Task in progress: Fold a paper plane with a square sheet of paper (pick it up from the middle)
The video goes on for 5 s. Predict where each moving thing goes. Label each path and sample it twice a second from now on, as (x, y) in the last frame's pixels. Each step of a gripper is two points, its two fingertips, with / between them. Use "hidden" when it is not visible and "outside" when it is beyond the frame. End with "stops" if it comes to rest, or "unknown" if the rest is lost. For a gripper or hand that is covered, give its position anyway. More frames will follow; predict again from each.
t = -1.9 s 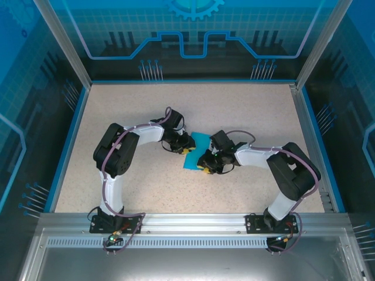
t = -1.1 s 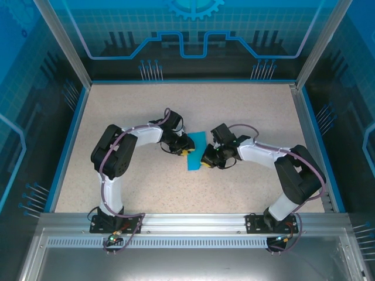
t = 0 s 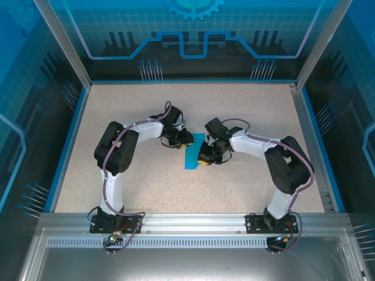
robot's left gripper: (188, 146)/(192, 144) (188, 146)/(192, 144) (188, 146)/(192, 144) (188, 146)/(192, 144) (187, 146)/(191, 145) (187, 146)/(191, 145) (176, 138)/(180, 135) (175, 142)/(179, 139) (183, 147)/(185, 146) (187, 150)/(187, 150) (187, 152)/(187, 152)
robot's right gripper: (199, 162)/(200, 162) (192, 154)/(193, 154) (190, 155)/(191, 155) (189, 154)/(190, 155) (189, 155)/(190, 155) (189, 155)/(190, 155) (186, 153)/(190, 155) (186, 154)/(190, 155) (190, 155)/(190, 155) stops

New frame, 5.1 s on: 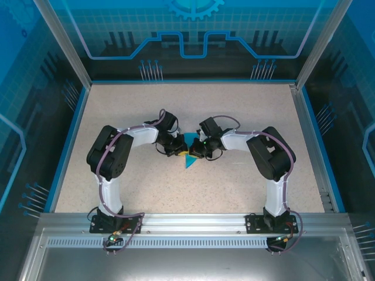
robot's right gripper: (190, 155)/(190, 155) (190, 154)/(190, 154) (194, 154)/(194, 154) (197, 155)/(197, 155) (200, 152)/(200, 152) (203, 148)/(203, 148) (206, 141)/(206, 141) (189, 162)/(189, 162) (189, 166)/(189, 166) stops

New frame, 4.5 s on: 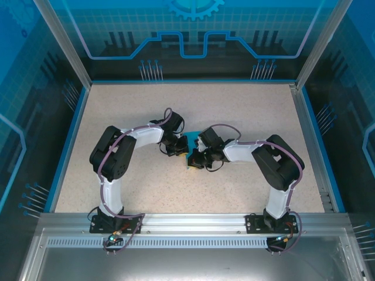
robot's right gripper: (188, 165)/(188, 165) (188, 168)/(188, 168) (188, 161)/(188, 161) (190, 164)/(190, 164) (192, 160)/(192, 160) (193, 160)/(193, 160) (194, 157)/(194, 157) (203, 151)/(203, 151) (198, 145)/(198, 145) (200, 150)/(200, 150) (205, 143)/(205, 143)

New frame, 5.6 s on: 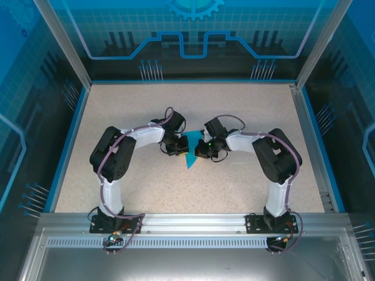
robot's left gripper: (185, 153)/(186, 153) (190, 159)/(191, 158) (192, 163)/(192, 163) (191, 164)/(191, 164) (190, 166)/(190, 166) (186, 171)/(186, 171) (189, 166)/(189, 166) stops

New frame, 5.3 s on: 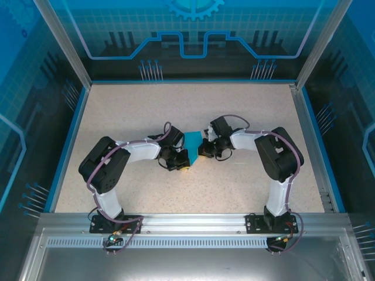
blue sheet of paper: (192, 147) (192, 147) (193, 147) (193, 147) (193, 147) (193, 147) (193, 147) (194, 144) (200, 136) (201, 147) (199, 148)
robot's left gripper: (188, 168)/(188, 168) (188, 168)/(188, 168) (192, 154)/(195, 153) (189, 154)/(189, 154) (186, 155)/(187, 155) (186, 155)/(187, 155) (186, 155)/(187, 155) (181, 153)/(186, 151) (171, 138)/(183, 134) (173, 147)/(186, 145) (184, 152)/(193, 157)
robot's right gripper: (199, 155)/(199, 155) (208, 143)/(208, 143) (205, 143)/(211, 146) (200, 148)/(206, 151) (197, 147)/(203, 150) (198, 148)/(203, 151) (197, 149)/(201, 151) (198, 151)/(198, 151) (202, 139)/(202, 139) (201, 148)/(201, 148) (201, 149)/(201, 149)

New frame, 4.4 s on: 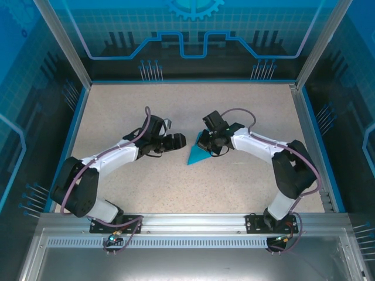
robot's left gripper: (171, 146)/(184, 143) (183, 152)/(193, 157) (187, 151)/(194, 156) (190, 152)/(194, 155) (191, 153)/(192, 154) (192, 152)/(193, 153) (190, 155)/(191, 155) (189, 156)/(189, 156) (188, 155)/(190, 155) stops

